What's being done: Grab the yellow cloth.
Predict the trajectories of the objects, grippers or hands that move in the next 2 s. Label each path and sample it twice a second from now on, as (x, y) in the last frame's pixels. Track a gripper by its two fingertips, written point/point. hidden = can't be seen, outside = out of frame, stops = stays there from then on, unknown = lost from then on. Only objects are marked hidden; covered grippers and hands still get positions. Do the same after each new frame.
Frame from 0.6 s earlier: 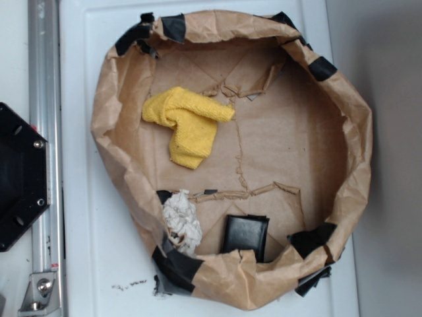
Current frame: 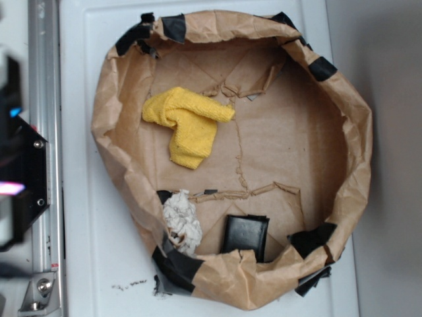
yellow cloth: (187, 124) (186, 124) (186, 124) (178, 117) (188, 124)
black robot gripper: outside (154, 120)/(190, 134) (173, 114)/(208, 128) (172, 110)/(191, 116) (180, 118)/(199, 121)

